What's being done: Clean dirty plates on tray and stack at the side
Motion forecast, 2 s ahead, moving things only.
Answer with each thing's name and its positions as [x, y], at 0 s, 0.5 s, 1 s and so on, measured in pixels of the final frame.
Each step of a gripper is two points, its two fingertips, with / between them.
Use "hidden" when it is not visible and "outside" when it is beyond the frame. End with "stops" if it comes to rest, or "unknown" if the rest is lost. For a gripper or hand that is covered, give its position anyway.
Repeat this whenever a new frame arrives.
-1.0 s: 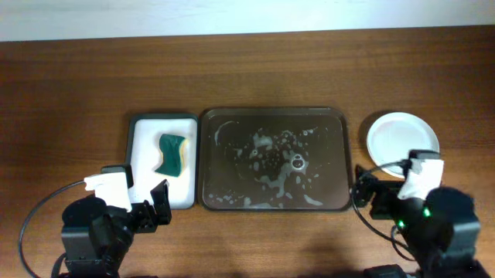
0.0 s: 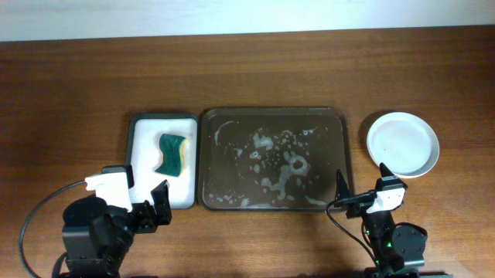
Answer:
robot's left gripper: [122, 185]/[166, 182] [121, 188]/[166, 185] [129, 174]/[171, 176] stops

